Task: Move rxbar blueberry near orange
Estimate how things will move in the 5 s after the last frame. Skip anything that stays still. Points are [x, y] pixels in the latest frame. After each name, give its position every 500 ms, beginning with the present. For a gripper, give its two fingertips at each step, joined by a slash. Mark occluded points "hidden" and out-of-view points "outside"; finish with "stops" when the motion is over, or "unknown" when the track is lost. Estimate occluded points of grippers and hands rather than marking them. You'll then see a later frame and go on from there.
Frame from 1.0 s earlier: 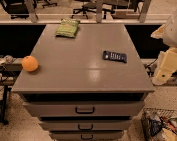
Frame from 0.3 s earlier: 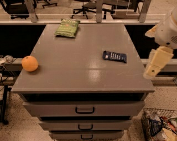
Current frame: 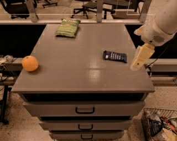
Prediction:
dark blue rxbar blueberry bar: [115, 57] [115, 57] [115, 57] [115, 57] [115, 56] [115, 54] [117, 47] [113, 47] [102, 47] [90, 46] [82, 47]
white robot gripper with cream fingers: [133, 69]/[135, 33] [122, 64]/[125, 34] [116, 64]/[120, 38] [112, 64]/[116, 47] [111, 61]/[113, 50] [112, 56]/[112, 49] [114, 50]/[114, 42] [110, 50]/[110, 42] [100, 50]/[100, 42] [88, 49]/[88, 41] [80, 50]/[79, 41]

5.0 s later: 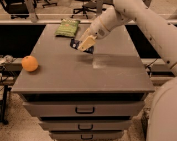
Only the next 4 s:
dark blue rxbar blueberry bar: [82, 47] [71, 52] [62, 57] [58, 60] [56, 62] [54, 62] stops
white robot gripper with cream fingers: [80, 50]/[79, 41] [69, 55]/[69, 47] [60, 60]/[59, 51] [55, 63]/[54, 55] [53, 66]/[51, 57] [51, 66]/[50, 57] [52, 68]/[51, 51] [59, 66]/[58, 42] [75, 56]/[73, 29]

